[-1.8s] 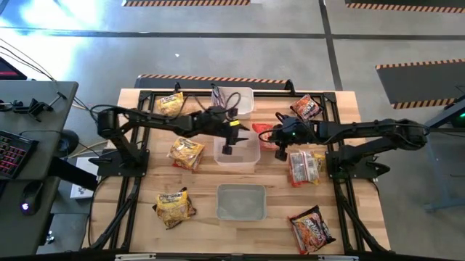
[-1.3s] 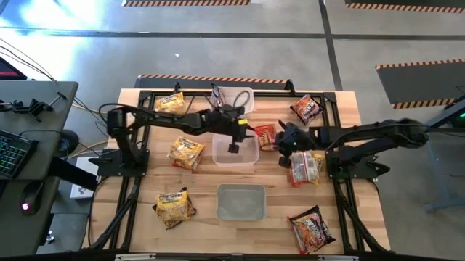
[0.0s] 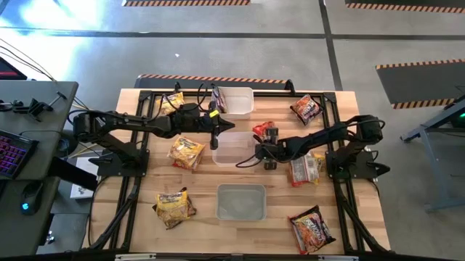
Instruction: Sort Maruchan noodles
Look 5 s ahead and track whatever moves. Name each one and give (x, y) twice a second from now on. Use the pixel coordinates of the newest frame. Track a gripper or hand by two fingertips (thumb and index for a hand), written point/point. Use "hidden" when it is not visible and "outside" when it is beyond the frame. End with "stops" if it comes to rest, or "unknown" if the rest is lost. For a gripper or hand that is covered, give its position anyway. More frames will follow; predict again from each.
red noodle packet: (265, 135) (269, 136) (262, 133) (253, 139) (249, 141) (245, 142) (242, 143) (238, 149) (238, 162) (238, 170) (237, 171)
robot's left gripper: (235, 126)/(235, 127) (235, 127)/(235, 127) (240, 133)/(239, 139) (245, 129)/(244, 139) (245, 135)/(242, 144) (247, 137)/(245, 147) (244, 140)/(241, 149) (232, 146)/(231, 147) (232, 164)/(232, 164) (236, 169)/(235, 169) (234, 170)/(234, 170)
robot's right gripper: (263, 146)/(263, 146) (270, 142)/(270, 142) (265, 138)/(265, 138) (259, 145)/(259, 145) (257, 146)/(257, 146) (253, 146)/(253, 146) (246, 143)/(246, 143) (247, 144)/(248, 139) (251, 152)/(248, 141) (243, 161)/(235, 154) (240, 163)/(235, 161)

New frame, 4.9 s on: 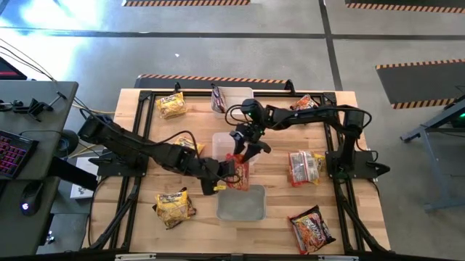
red noodle packet: (237, 172) (237, 169) (233, 159) (231, 158) (230, 156) (228, 153) (228, 152) (225, 148) (221, 144) stops
robot's left gripper: (234, 171)/(234, 171) (235, 165)/(234, 166) (229, 153)/(228, 155) (224, 148)/(223, 151) (210, 142)/(210, 146) (218, 146)/(219, 151) (219, 144)/(223, 152) (221, 146)/(221, 146) (216, 131)/(216, 131) (217, 139)/(217, 139) (218, 143)/(218, 143)
robot's right gripper: (241, 163)/(235, 160) (239, 161)/(237, 160) (237, 150)/(237, 149) (236, 148)/(236, 148) (236, 146)/(236, 146) (234, 144)/(234, 144) (233, 144)/(233, 144) (232, 142)/(231, 142) (249, 126)/(248, 121) (255, 140)/(254, 140) (244, 145)/(244, 145)

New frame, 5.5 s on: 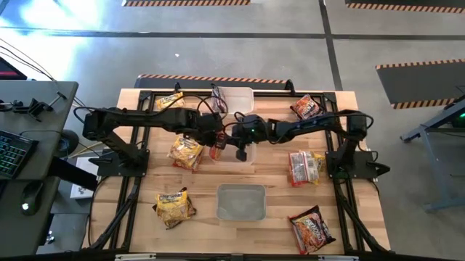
robot's left gripper: (214, 143)/(214, 143) (215, 144)/(215, 144) (214, 143)/(215, 143) (216, 144)/(218, 145) (214, 138)/(214, 138) (212, 140)/(212, 140) (216, 138)/(216, 138) (224, 153)/(224, 153) (203, 140)/(203, 140) (177, 137)/(181, 140) (176, 137)/(182, 140)
robot's right gripper: (225, 143)/(225, 143) (224, 142)/(224, 142) (223, 140)/(223, 140) (224, 141)/(224, 141) (225, 138)/(225, 138) (223, 138)/(223, 138) (224, 135)/(224, 135) (238, 140)/(238, 140) (252, 134)/(252, 134) (254, 129)/(254, 129) (253, 133)/(253, 133)

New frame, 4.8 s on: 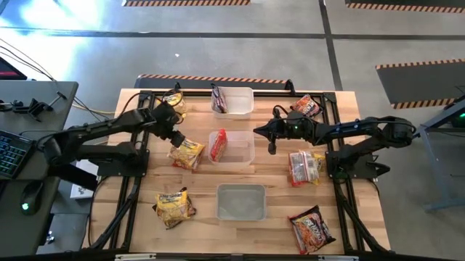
yellow noodle packet: (186, 152) (186, 153) (187, 154) (188, 154) (189, 154) (190, 155) (187, 154) (183, 154) (192, 161) (206, 170) (210, 177)
robot's left gripper: (176, 136)/(182, 140) (180, 141)/(185, 144) (186, 135)/(186, 135) (190, 148)/(191, 152) (184, 158)/(187, 166) (187, 158)/(190, 165) (185, 160)/(185, 160) (184, 155)/(184, 155) (189, 155)/(189, 155) (205, 167)/(205, 167) (214, 175)/(214, 175)
robot's right gripper: (253, 131)/(253, 131) (253, 133)/(253, 133) (253, 133)/(253, 133) (253, 133)/(253, 133) (254, 133)/(254, 133) (254, 133)/(254, 133) (254, 133)/(254, 133) (253, 134)/(254, 131) (250, 151)/(250, 140) (248, 169)/(245, 157) (234, 178)/(230, 165)

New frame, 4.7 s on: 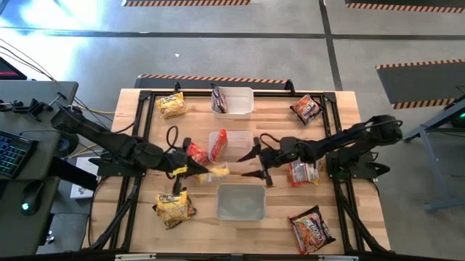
yellow noodle packet: (213, 173) (207, 179) (202, 185) (200, 187) (200, 187) (200, 187) (200, 188) (200, 188) (207, 182) (220, 173) (222, 170)
hand on the left: outside outside outside outside (411, 204)/(409, 197) (373, 182)/(369, 178) (373, 182)/(369, 178) (373, 182)/(369, 178) (373, 182)/(369, 179) (373, 183)/(370, 179) (416, 223)/(410, 229)
hand on the right: outside outside outside outside (444, 218)/(449, 212) (401, 201)/(410, 195) (401, 208)/(407, 201) (402, 211)/(409, 204) (402, 209)/(410, 203) (403, 208)/(411, 202) (410, 206)/(418, 201)
robot's left gripper: (209, 172)/(209, 172) (214, 174)/(214, 174) (200, 172)/(200, 173) (198, 178)/(198, 187) (203, 184)/(198, 190) (206, 181)/(199, 183) (203, 183)/(200, 184) (196, 180)/(196, 180) (201, 177)/(201, 177) (211, 169)/(211, 169) (215, 167)/(215, 167)
robot's right gripper: (241, 174)/(238, 162) (232, 183)/(228, 170) (239, 181)/(238, 169) (241, 180)/(240, 169) (243, 180)/(242, 169) (244, 181)/(243, 170) (244, 181)/(243, 170) (248, 178)/(247, 167) (245, 180)/(245, 167) (232, 184)/(234, 169) (228, 177)/(230, 162)

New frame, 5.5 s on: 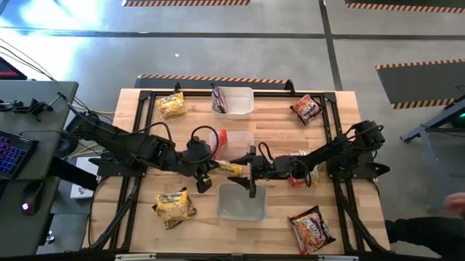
yellow noodle packet: (226, 169) (229, 174) (230, 176) (230, 177) (231, 178) (232, 177) (234, 176) (237, 176) (231, 184) (228, 192) (225, 194)
robot's left gripper: (220, 165)/(220, 165) (219, 170)/(220, 172) (217, 165)/(219, 175) (221, 165)/(224, 177) (222, 166)/(221, 180) (224, 169)/(227, 181) (229, 172)/(232, 183) (230, 178)/(231, 179) (225, 191)/(225, 191) (227, 194)/(228, 194) (223, 193)/(223, 193)
robot's right gripper: (228, 177)/(228, 163) (229, 176)/(228, 172) (233, 179)/(232, 175) (234, 178)/(233, 174) (235, 179)/(233, 175) (235, 181)/(234, 176) (235, 180)/(233, 176) (237, 183)/(234, 175) (264, 183)/(264, 176) (269, 197)/(269, 197) (264, 197)/(264, 197)

